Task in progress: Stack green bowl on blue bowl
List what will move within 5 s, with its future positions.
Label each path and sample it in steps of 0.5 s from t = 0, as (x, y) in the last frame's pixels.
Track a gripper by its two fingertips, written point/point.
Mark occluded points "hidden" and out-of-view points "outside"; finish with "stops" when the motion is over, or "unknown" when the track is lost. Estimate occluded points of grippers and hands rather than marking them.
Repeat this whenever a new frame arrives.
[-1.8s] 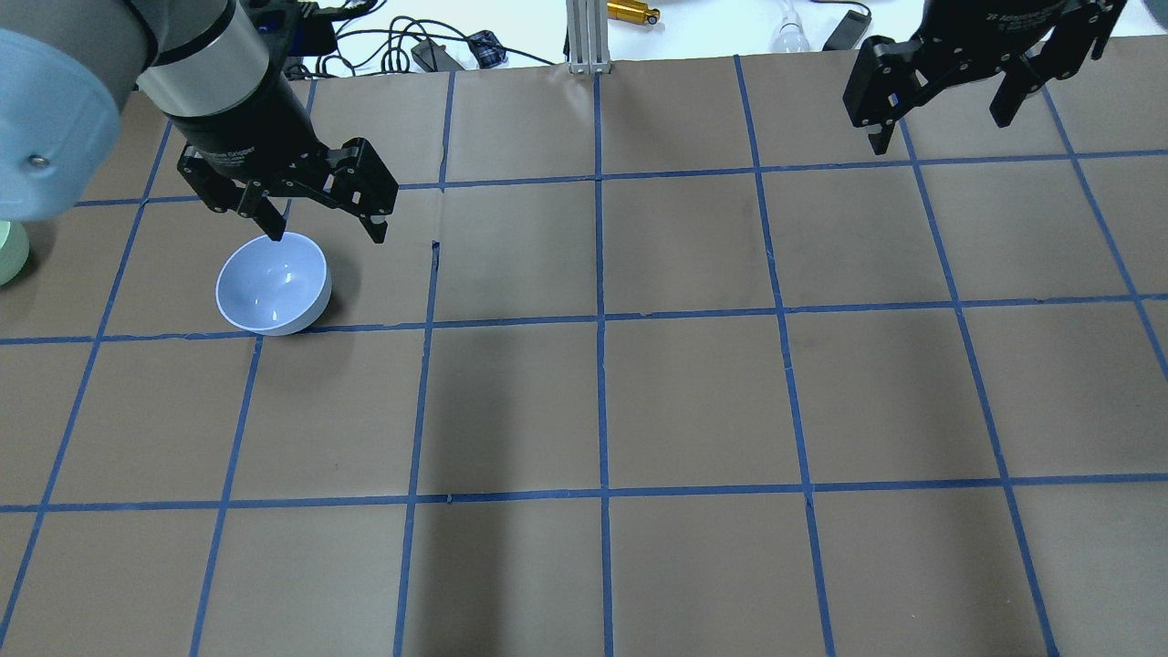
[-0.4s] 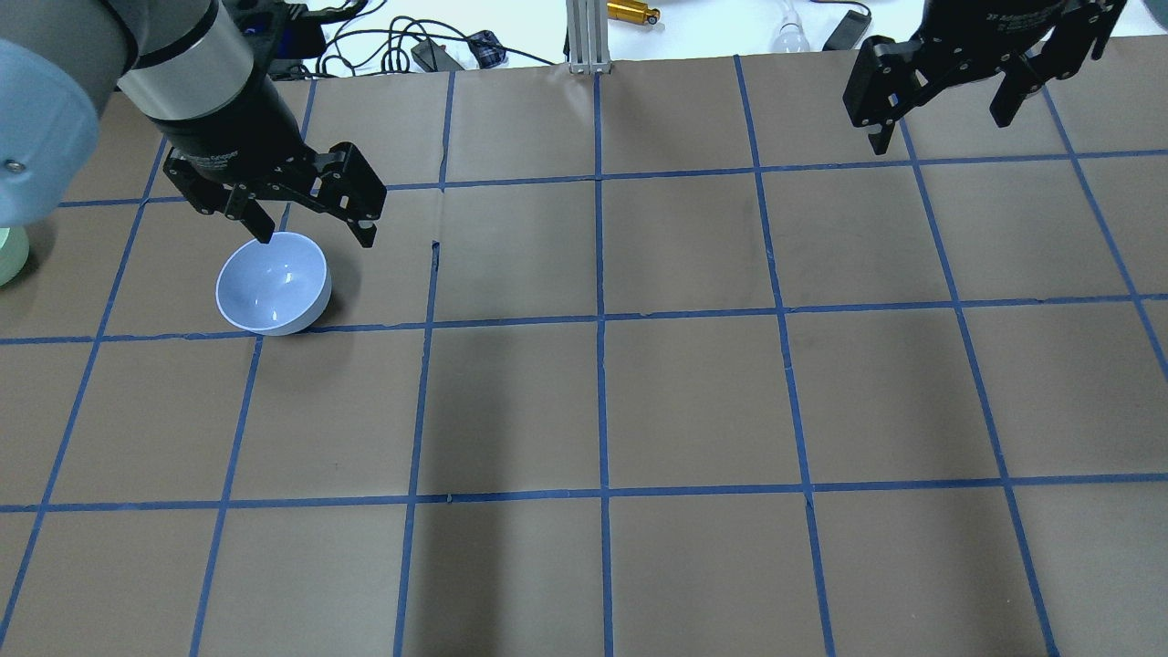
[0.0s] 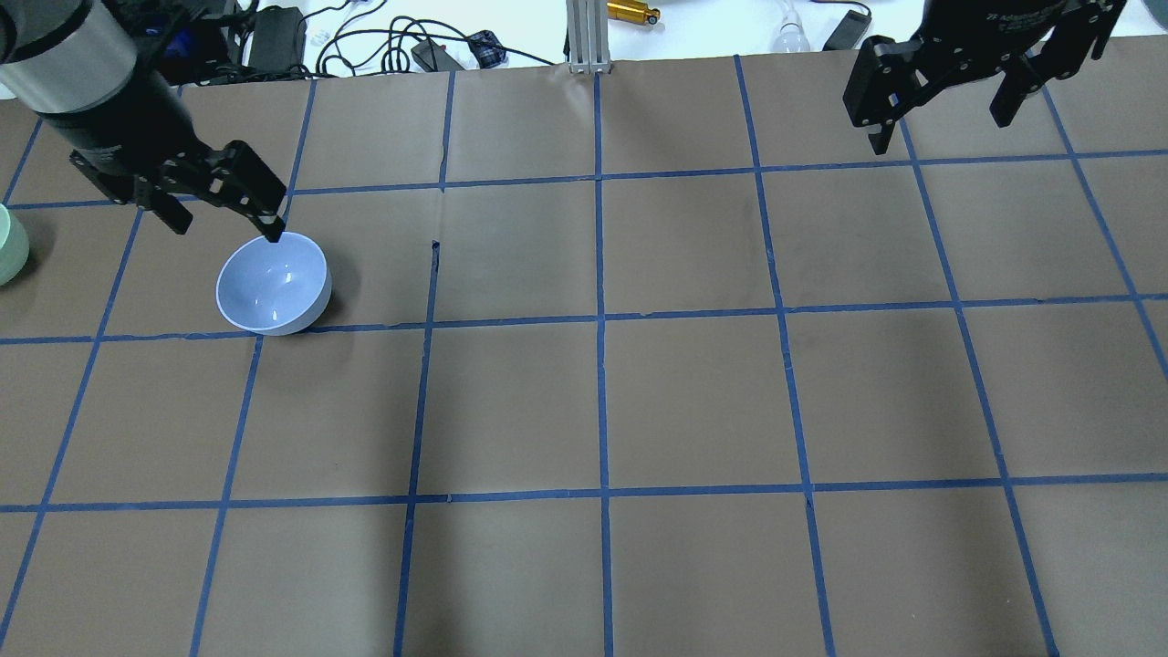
left gripper: (181, 230)/(276, 239) (88, 262)/(154, 270) (0, 292)/(40, 299) outside outside outside outside outside outside outside outside

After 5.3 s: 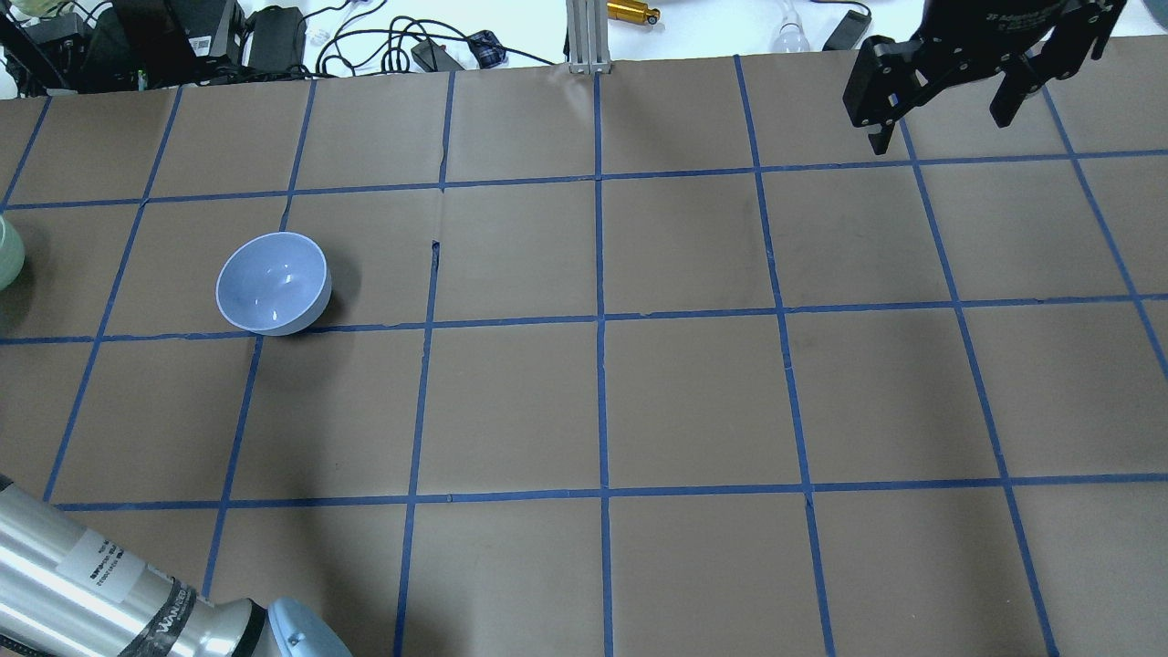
green bowl: (2, 254) (0, 257) (2, 256) (35, 242) (68, 227) (101, 212) (193, 233) (236, 253) (250, 268) (261, 279) (263, 281)
left gripper: outside outside outside outside outside (58, 223)/(72, 261) (157, 245)/(167, 287) (210, 268)/(217, 308) (225, 276)/(227, 323) (229, 269)/(220, 332) (258, 268)/(260, 309)

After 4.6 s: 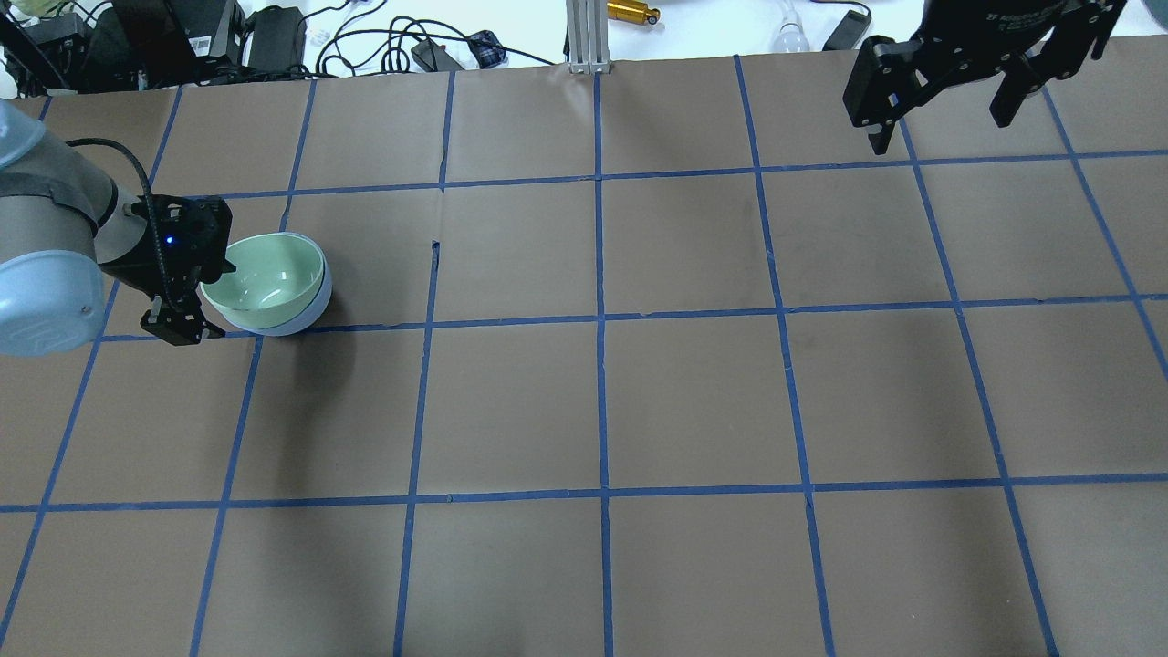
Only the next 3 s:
left gripper: (230, 268)/(219, 334) (263, 267)/(268, 305) (296, 267)/(316, 276) (305, 252)/(348, 262) (272, 239)/(366, 250) (243, 234)/(352, 237) (253, 229)/(361, 227)

